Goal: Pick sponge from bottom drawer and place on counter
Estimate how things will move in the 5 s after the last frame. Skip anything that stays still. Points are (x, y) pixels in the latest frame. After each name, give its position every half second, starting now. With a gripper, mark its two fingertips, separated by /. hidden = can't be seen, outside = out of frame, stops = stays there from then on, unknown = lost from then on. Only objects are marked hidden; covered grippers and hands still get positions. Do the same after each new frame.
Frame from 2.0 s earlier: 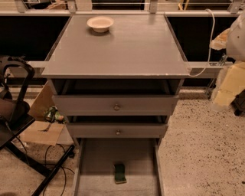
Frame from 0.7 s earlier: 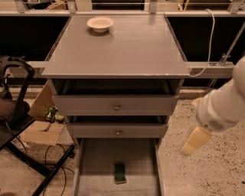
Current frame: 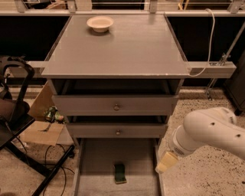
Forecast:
robot gripper: (157, 171)/(170, 139) (151, 170)/(162, 141) (150, 171)/(161, 142) (138, 173)/(149, 148) (126, 170)/(137, 148) (118, 167)/(129, 148) (115, 169)/(126, 149) (111, 172)/(122, 153) (106, 177)/(118, 160) (108, 176)/(121, 161) (111, 175)/(124, 161)

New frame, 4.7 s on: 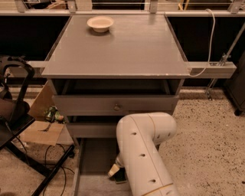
green and yellow sponge: (120, 173) (120, 173) (121, 173) (123, 170) hidden hidden hidden (150, 168) (154, 166) (154, 162) (155, 157)
robot gripper: (109, 175)/(122, 161) (112, 175)/(125, 161) (113, 173)/(124, 163) (115, 170)/(121, 165) (117, 167)/(122, 164) (120, 164)/(124, 161) (130, 165)/(134, 161) (141, 167)/(145, 162) (145, 164)/(149, 159) (146, 160)/(150, 155) (147, 155)/(151, 150)

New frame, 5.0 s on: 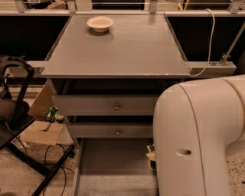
green and yellow sponge: (155, 157) (161, 140) (167, 122) (176, 108) (192, 100) (201, 88) (189, 60) (173, 34) (152, 22) (148, 17) (152, 26)
robot gripper: (147, 155)/(151, 150) (152, 137)/(157, 132) (157, 119)/(162, 113) (165, 105)/(171, 98) (181, 96)/(186, 88) (188, 85)/(194, 76) (177, 57)/(182, 47) (162, 32)/(166, 21) (144, 21)/(148, 10) (138, 15)/(143, 5) (137, 18)/(142, 2)

